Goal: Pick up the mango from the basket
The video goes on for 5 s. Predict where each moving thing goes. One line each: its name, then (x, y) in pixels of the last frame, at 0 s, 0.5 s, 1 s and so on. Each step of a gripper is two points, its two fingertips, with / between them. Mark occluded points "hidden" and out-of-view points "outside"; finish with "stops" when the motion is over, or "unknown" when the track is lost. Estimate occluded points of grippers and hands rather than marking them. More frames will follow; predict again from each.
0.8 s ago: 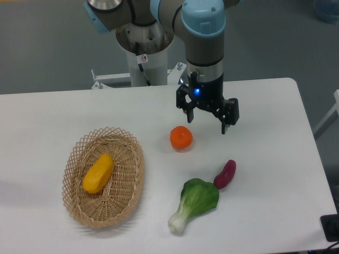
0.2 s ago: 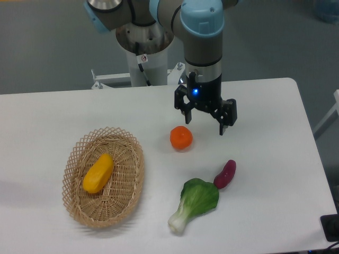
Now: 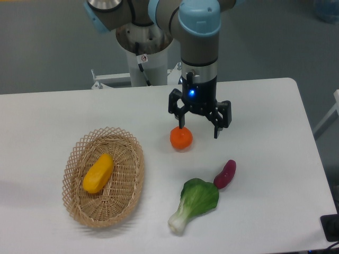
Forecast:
yellow mango: (98, 173) (98, 173) (98, 173) (98, 173) (98, 173) (99, 173) (100, 175) (106, 177) (147, 169) (191, 152) (226, 138)
gripper: (213, 137)/(182, 127) (186, 147)/(153, 140) (140, 163)/(110, 153) (113, 179)/(87, 167) (110, 182)/(85, 171) (109, 182)/(85, 170) (105, 182)/(93, 177) (110, 183)/(98, 178) (153, 174)/(139, 170) (204, 154)/(189, 149) (241, 140)/(226, 134)

